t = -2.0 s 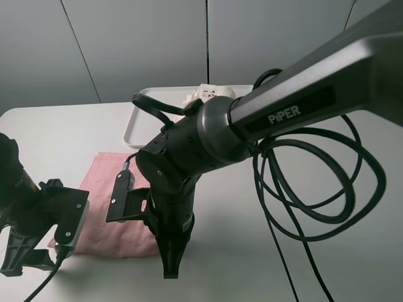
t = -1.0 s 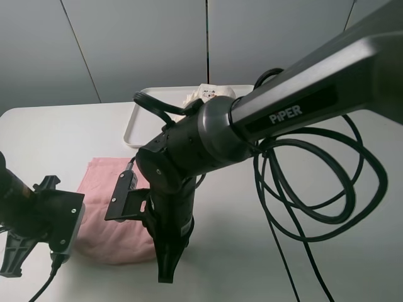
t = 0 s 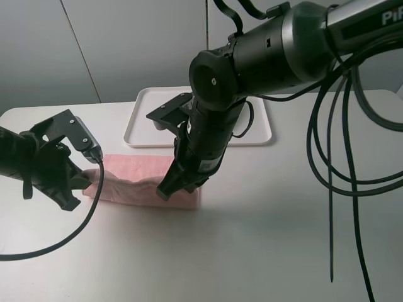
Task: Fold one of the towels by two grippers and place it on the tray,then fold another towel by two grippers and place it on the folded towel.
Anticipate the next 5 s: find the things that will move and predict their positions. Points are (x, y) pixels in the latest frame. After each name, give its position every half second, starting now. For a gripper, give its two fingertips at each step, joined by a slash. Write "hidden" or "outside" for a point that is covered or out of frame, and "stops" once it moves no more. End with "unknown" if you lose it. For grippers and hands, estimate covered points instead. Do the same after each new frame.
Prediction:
pink towel: (146, 181) (144, 169) (147, 171) stops
left gripper: (91, 184)/(89, 181) (91, 166)/(89, 162) (88, 158)/(95, 147) (81, 160)/(98, 154) (72, 164)/(99, 165) (68, 172)/(97, 172) stops
right gripper: (190, 191)/(192, 188) (187, 166)/(190, 164) (175, 170)/(206, 153) (177, 173)/(216, 154) (181, 177)/(224, 159) (182, 177)/(225, 159) (180, 177)/(224, 162) (173, 179)/(216, 170) (170, 183)/(209, 176) (170, 187)/(203, 180) (172, 185)/(201, 179)

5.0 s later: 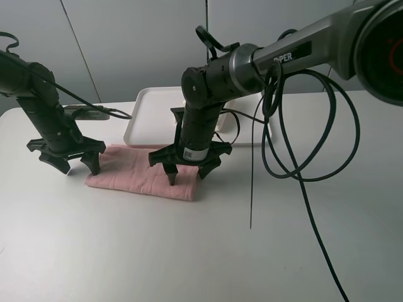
pink towel: (147, 172) (147, 172) (142, 169) (134, 168) (125, 169) (119, 169) (117, 169) (117, 169) (116, 169) (115, 167) (115, 164)
left gripper: (67, 174)/(96, 174) (67, 174)/(96, 174) (66, 174)/(96, 174) (66, 173)/(95, 174) (65, 173)/(94, 174) (65, 173)/(93, 174) (64, 166)/(93, 168) (64, 152)/(93, 154) (64, 138)/(94, 140) (68, 124)/(97, 126) (70, 118)/(99, 121)
right gripper: (172, 185)/(201, 179) (177, 186)/(198, 181) (175, 174)/(186, 170) (163, 167)/(170, 163) (139, 164)/(145, 161) (114, 158)/(121, 159) (104, 158)/(110, 161) (107, 159)/(113, 162) (110, 161)/(116, 164) (97, 157)/(114, 166) (84, 148)/(108, 163)

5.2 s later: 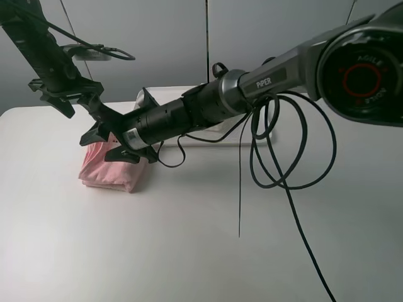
pink towel: (115, 163) (116, 162) (117, 161) (116, 161) (117, 152) (119, 136) (136, 122) (162, 109) (187, 95) (198, 93) (200, 93)
left gripper: (71, 118)/(100, 121) (73, 118)/(101, 120) (77, 118)/(104, 120) (79, 118)/(105, 120) (82, 112)/(107, 113) (85, 103)/(110, 102) (88, 97)/(112, 95) (90, 93)/(114, 91) (92, 89)/(115, 87) (82, 88)/(106, 86) (55, 87)/(83, 85)
right gripper: (80, 144)/(105, 160) (114, 153)/(141, 165) (124, 159)/(151, 170) (122, 159)/(145, 170) (124, 150)/(140, 157) (129, 131)/(138, 134) (147, 117)/(154, 118) (173, 105)/(179, 106) (199, 92)/(205, 95) (220, 89)/(234, 91) (245, 82)/(274, 81)

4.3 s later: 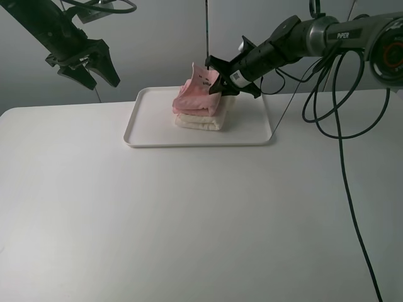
left gripper: (93, 89)/(117, 87) (67, 87)/(94, 85) (41, 85)/(71, 84) (18, 84)/(50, 82) outside outside outside outside outside outside outside
right gripper: (209, 93)/(217, 95) (234, 85)/(256, 85) (258, 78)/(296, 75) (280, 72)/(331, 67) outside outside outside outside outside outside outside

